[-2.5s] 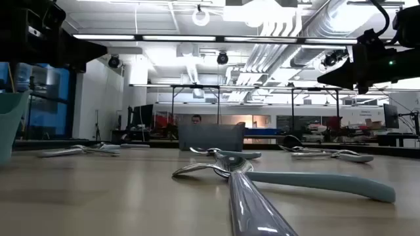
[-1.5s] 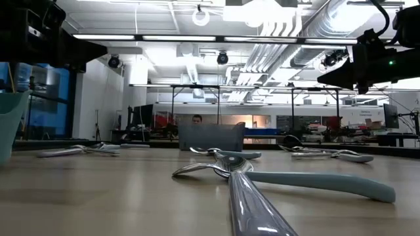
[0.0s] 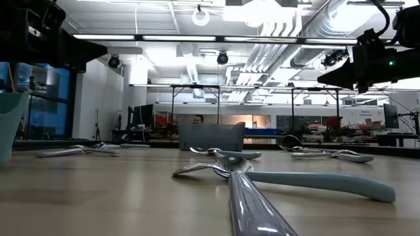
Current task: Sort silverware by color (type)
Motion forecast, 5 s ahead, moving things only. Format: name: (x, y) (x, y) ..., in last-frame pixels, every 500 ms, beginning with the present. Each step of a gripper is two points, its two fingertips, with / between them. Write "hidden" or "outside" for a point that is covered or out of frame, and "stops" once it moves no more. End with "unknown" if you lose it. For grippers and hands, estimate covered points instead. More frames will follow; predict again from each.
gray plastic bin: (211, 136) (211, 136) (211, 136) (211, 136) (211, 136) (211, 136) (211, 136) (211, 136) (211, 136) (209, 136) (201, 136)
robot's right gripper: (318, 81)/(318, 81) (318, 79)/(318, 79) (320, 46)/(320, 46) (304, 73)/(304, 73) (296, 107)/(297, 107) (295, 125)/(300, 124) (301, 139)/(303, 137) (286, 140)/(289, 139) (274, 139)/(282, 136) (272, 145)/(280, 142) (270, 141)/(278, 137)

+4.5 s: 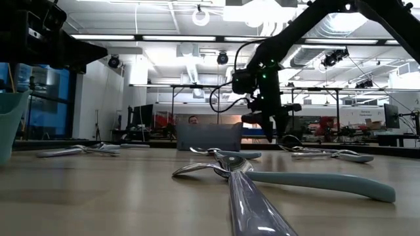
gray plastic bin: (209, 136) (201, 136) stops
purple-handled utensil: (307, 150) (307, 150) (307, 150) (308, 145) (307, 144) (292, 125) (285, 102) (340, 66) hidden hidden hidden
robot's right gripper: (272, 145)/(280, 142) (270, 141)/(278, 137) (277, 151)/(286, 147) (284, 150)/(284, 150) (278, 140)/(278, 140) (268, 109)/(268, 109) (263, 76)/(263, 76) (311, 25)/(311, 25) outside outside outside

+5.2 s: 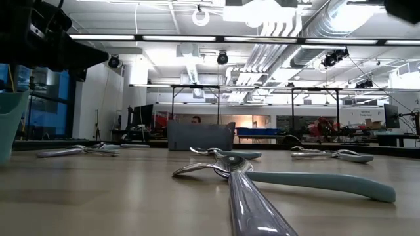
gray plastic bin: (201, 136) (201, 136) (201, 136) (201, 136) (201, 136) (201, 136) (201, 136) (206, 135) (216, 136) stops
robot's left gripper: (108, 58)/(107, 58) (107, 58)/(107, 58) (107, 58)/(107, 58) (107, 60)/(107, 60) (114, 72)/(114, 72) (115, 74)/(115, 74) (115, 74)/(115, 74) (115, 75)/(115, 75) (114, 78)/(114, 78) (113, 83)/(112, 83) (112, 83)/(112, 83)
robot's right gripper: outside outside outside outside (247, 80)/(247, 80) (219, 103)/(219, 103) (216, 126)/(216, 126) (228, 128)/(228, 128) (231, 116)/(231, 116) (220, 126)/(220, 126) (213, 137)/(213, 137)

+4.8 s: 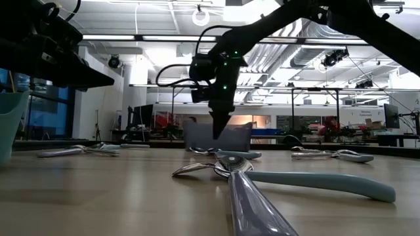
robot's left gripper: (113, 83)/(112, 83) (112, 84)/(112, 84) (111, 85)/(111, 85) (113, 80)/(113, 80) (115, 80)/(115, 80) (116, 100)/(116, 100) (126, 103)/(125, 102) (132, 100)/(131, 99) (132, 105)/(131, 104) stops
robot's right gripper: (215, 138)/(215, 138) (206, 122)/(206, 122) (184, 122)/(184, 122) (190, 87)/(190, 87) (193, 87)/(193, 87) (194, 96)/(194, 96) (223, 139)/(226, 138) (235, 153)/(238, 153) (238, 157)/(241, 155) (239, 157)/(239, 156) (235, 155)/(235, 154)

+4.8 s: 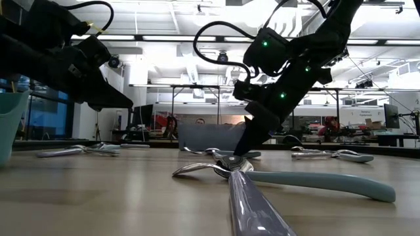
blue-handled fork: (222, 153) (213, 144) (195, 109) (203, 92) (209, 116) (214, 123) (217, 127) (217, 128) (218, 128) hidden hidden
robot's right gripper: (237, 157)/(237, 156) (227, 146)/(227, 146) (210, 109)/(210, 109) (217, 94)/(218, 94) (223, 117)/(223, 117) (223, 127)/(224, 127) stops

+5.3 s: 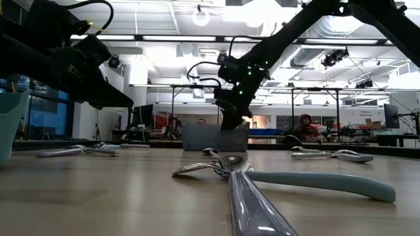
purple-handled spoon: (71, 151) (71, 151) (71, 151) (71, 151) (71, 151) (61, 151) (45, 151) stops
gray-handled metal utensil: (94, 150) (94, 150) (94, 150) (94, 150) (94, 150) (94, 148) (92, 144) (71, 78) hidden hidden hidden
teal plastic bin: (9, 127) (9, 127) (9, 127) (9, 127) (9, 127) (9, 127) (9, 127) (9, 127) (9, 127) (9, 127) (4, 120)
robot's left gripper: (132, 104)/(131, 103) (131, 104)/(130, 103) (136, 101)/(136, 101) (116, 122)/(115, 122) (119, 142)/(112, 143) (108, 157)/(101, 158) (107, 141)/(105, 142) (70, 75)/(66, 75) outside outside outside
robot's right gripper: (221, 134)/(223, 134) (215, 118)/(215, 118) (229, 98)/(229, 98) (249, 69)/(249, 69) (249, 70)/(249, 70) (249, 69)/(249, 69) (249, 70)/(249, 70) (249, 70)/(249, 70) (250, 73)/(250, 73) stops

